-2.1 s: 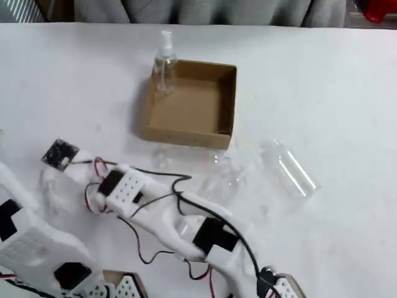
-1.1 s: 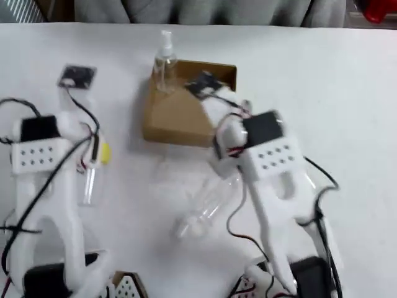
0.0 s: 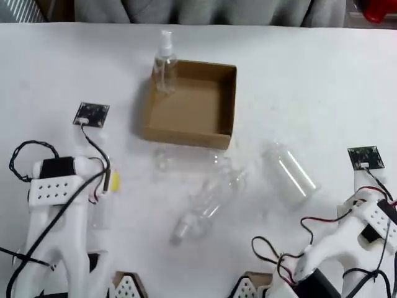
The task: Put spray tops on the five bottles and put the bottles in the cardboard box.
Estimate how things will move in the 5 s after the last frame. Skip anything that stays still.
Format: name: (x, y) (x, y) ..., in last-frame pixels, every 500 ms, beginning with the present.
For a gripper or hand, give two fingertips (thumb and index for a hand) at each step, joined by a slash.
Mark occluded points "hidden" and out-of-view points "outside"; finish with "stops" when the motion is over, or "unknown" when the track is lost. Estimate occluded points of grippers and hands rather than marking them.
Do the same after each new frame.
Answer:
clear plastic bottle: (99, 201) (99, 201) (99, 201) (99, 201) (99, 201) (102, 195) (110, 179) (119, 162) (124, 151) (122, 148) (121, 148)
white spray top: hidden hidden hidden hidden hidden hidden hidden hidden (195, 54) (145, 35) (126, 44)
left gripper: (88, 184)/(115, 186) (88, 184)/(115, 186) (88, 184)/(115, 186) (88, 184)/(115, 185) (88, 184)/(115, 185) (91, 179)/(119, 180) (100, 166)/(128, 168) (108, 153)/(138, 155) (112, 143)/(143, 146) (111, 139)/(143, 143) (110, 136)/(141, 142)
right gripper: (343, 207)/(355, 215) (345, 206)/(356, 215) (354, 206)/(365, 215) (359, 200)/(370, 211) (364, 195)/(374, 206) (346, 176)/(357, 184) (295, 134)/(308, 138) (243, 92)/(259, 91) (184, 53)/(207, 47) (130, 36)/(158, 25) (112, 47)/(135, 31)

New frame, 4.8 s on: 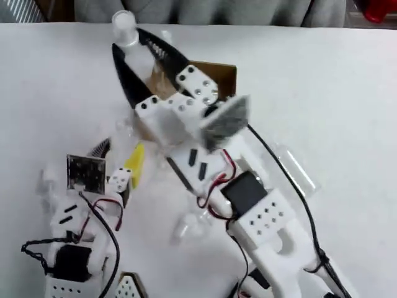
clear plastic bottle: (121, 148) (120, 147) (119, 147) (119, 147) (120, 151) (122, 151) (123, 150) (125, 149) (125, 149) (125, 149) (129, 148)
white spray top: (128, 41) (123, 49) (118, 57) (113, 67) (109, 85) (112, 101) (117, 117) (122, 129) (128, 125) (133, 122) (136, 119)
right gripper: (114, 43)/(137, 28) (109, 51)/(131, 37) (105, 59)/(126, 45) (100, 69)/(120, 56) (96, 86)/(115, 73) (100, 102)/(118, 89) (105, 116)/(122, 104) (110, 128)/(126, 115) (117, 125)/(136, 115) (123, 123)/(144, 113) (127, 120)/(148, 111)

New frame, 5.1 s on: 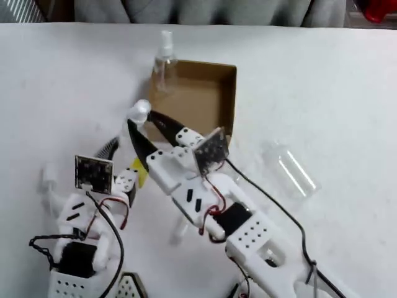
clear plastic bottle: (130, 148) (133, 152) (137, 151) (137, 151) (131, 148) (118, 142) (103, 135) (92, 128) (98, 119) (115, 106) (107, 112)
white spray top: (137, 118) (135, 116) (139, 122) (138, 122) (131, 120) (112, 117) (87, 116) (66, 112) (66, 96) (83, 57) (83, 57)
left gripper: (118, 136)/(148, 143) (120, 138)/(150, 145) (124, 138)/(153, 145) (123, 136)/(153, 144) (118, 133)/(148, 139) (102, 131)/(132, 132) (81, 131)/(112, 125) (65, 130)/(96, 120) (69, 128)/(95, 121) (74, 130)/(80, 131) (34, 121)/(40, 120)
right gripper: (128, 119)/(149, 110) (126, 117)/(142, 108) (131, 124)/(148, 114) (131, 131)/(153, 116) (133, 136)/(152, 122) (129, 147)/(140, 138) (118, 163)/(126, 157) (108, 180)/(113, 175) (105, 188)/(110, 182) (112, 176)/(116, 171) (111, 179)/(115, 174)

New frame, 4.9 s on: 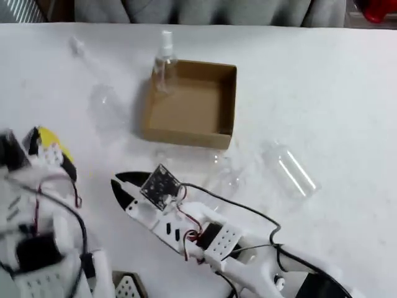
clear plastic bottle: (108, 112) (101, 115) (101, 115) (101, 115) (103, 117) (104, 118) stops
white spray top: (83, 57) (83, 57) (83, 57) (83, 57) (89, 59) (95, 64) (93, 64) (82, 59) (74, 59) hidden hidden
left gripper: (35, 127)/(40, 127) (32, 97)/(38, 96) (48, 73)/(55, 71) (66, 58)/(79, 55) (84, 62)/(102, 60) (92, 72)/(114, 72) (91, 73)/(106, 73) (78, 76)/(92, 76) (70, 89)/(84, 89) (65, 108)/(79, 108) (66, 128)/(79, 130)
right gripper: (111, 179)/(115, 174) (111, 179)/(115, 174) (111, 179)/(115, 174) (112, 181)/(117, 176) (114, 183)/(118, 178) (112, 189)/(117, 184) stops
human hand: outside outside outside outside (29, 296)/(37, 286) (30, 297)/(42, 296) outside outside outside outside outside

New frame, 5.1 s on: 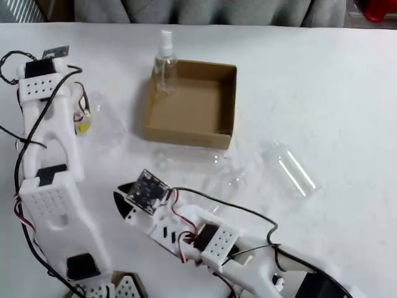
left gripper: (68, 130)/(82, 132) (74, 116)/(110, 114) (82, 103)/(120, 101) (86, 109)/(121, 110) (86, 110)/(121, 108) (88, 111)/(116, 110) outside outside outside outside outside
right gripper: (114, 192)/(118, 187) (114, 192)/(118, 187) (114, 192)/(118, 187) (114, 192)/(118, 187) (114, 192)/(118, 187) (114, 192)/(118, 187) (113, 193)/(117, 188) (112, 193)/(117, 188) (112, 194)/(116, 189) (98, 180)/(102, 176) (81, 163)/(85, 160)

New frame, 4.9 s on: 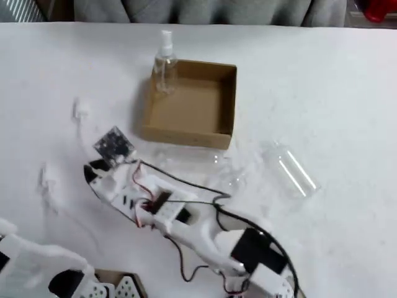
white spray top: (50, 188) (50, 188) hidden hidden (48, 188) (48, 188) (48, 183) (52, 190) (55, 196) hidden hidden
right gripper: (84, 165)/(89, 162) (66, 156)/(70, 152) (38, 191)/(42, 186) (22, 189)/(38, 175) (34, 194)/(50, 178) (37, 191)/(50, 179) (52, 184)/(61, 173) (55, 192)/(63, 181) (57, 201)/(65, 190) (58, 210)/(65, 199) (58, 218)/(65, 206)

